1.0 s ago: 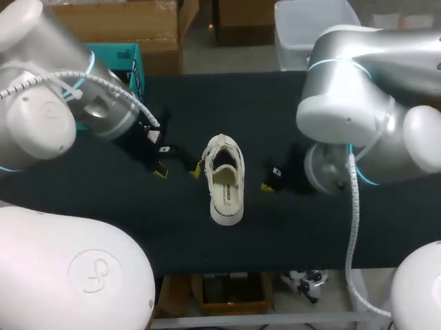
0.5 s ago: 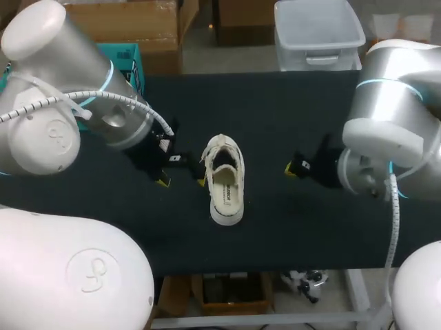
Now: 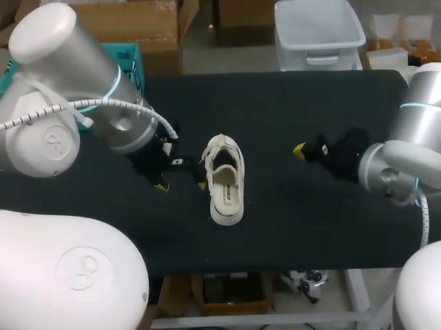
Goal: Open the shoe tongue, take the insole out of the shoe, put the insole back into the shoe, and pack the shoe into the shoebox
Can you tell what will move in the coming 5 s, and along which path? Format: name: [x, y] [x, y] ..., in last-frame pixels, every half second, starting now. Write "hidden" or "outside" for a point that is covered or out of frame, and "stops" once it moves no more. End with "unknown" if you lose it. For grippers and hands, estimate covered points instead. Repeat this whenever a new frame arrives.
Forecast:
robot's left gripper: [182, 182] [179, 181] [181, 183] [194, 186] [200, 181] [208, 178] [209, 175] [210, 173] [209, 171] [210, 169] [212, 167]
robot's right gripper: [301, 151] [308, 141] [307, 139] [312, 134] [313, 124] [310, 128] [312, 134] [314, 131] [317, 135] [318, 137] [318, 141]

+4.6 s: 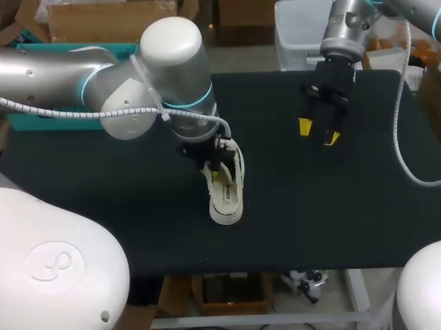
black and white canvas shoe: [225, 179] [224, 177] [220, 171] [209, 154] [195, 128] [182, 102] [144, 69] [109, 54] [81, 48] [81, 65] [83, 78]
robot's left gripper: [210, 169] [213, 166] [208, 159] [204, 138] [192, 109] [175, 80] [137, 46] [97, 29] [72, 27] [72, 46] [78, 59]
robot's right gripper: [319, 137] [319, 142] [323, 149] [322, 152] [323, 151] [318, 153] stops

